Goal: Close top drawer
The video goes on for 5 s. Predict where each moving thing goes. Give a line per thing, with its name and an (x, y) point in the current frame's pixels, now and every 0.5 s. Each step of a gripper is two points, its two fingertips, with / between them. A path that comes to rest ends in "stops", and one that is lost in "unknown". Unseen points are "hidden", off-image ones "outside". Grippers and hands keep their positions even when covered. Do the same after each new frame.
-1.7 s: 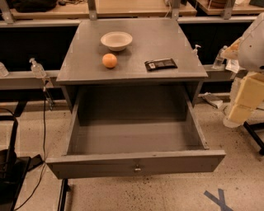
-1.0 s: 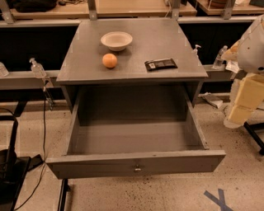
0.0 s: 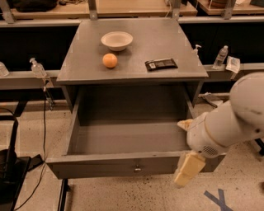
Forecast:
gray top drawer: (135, 132) (135, 132) (135, 132) (135, 132) (135, 132) (134, 126) (134, 120) (134, 118) (134, 115) (134, 112) (134, 111)
robot gripper: (178, 124)/(178, 185) (172, 128)/(171, 187) (166, 133)/(164, 189) (162, 131)/(158, 183) (159, 124)/(153, 174) (156, 119)/(150, 167) (153, 113)/(148, 159) (151, 107)/(145, 152) (150, 104)/(145, 147) (150, 101)/(145, 144) (154, 102)/(147, 144)

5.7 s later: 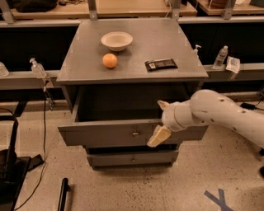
gray top drawer: (134, 110) (134, 110) (134, 110) (134, 110) (134, 110) (134, 110) (133, 103) (133, 102) (133, 101) (133, 97) (132, 96)
robot gripper: (158, 102)/(150, 145) (153, 117)/(147, 148) (147, 132)/(144, 150) (144, 142)/(142, 150) (144, 140)/(143, 145) (145, 137)/(144, 141) (147, 122)/(148, 125) (147, 122)/(147, 125) (147, 121)/(147, 123) (149, 117)/(149, 120) (150, 116)/(151, 118)

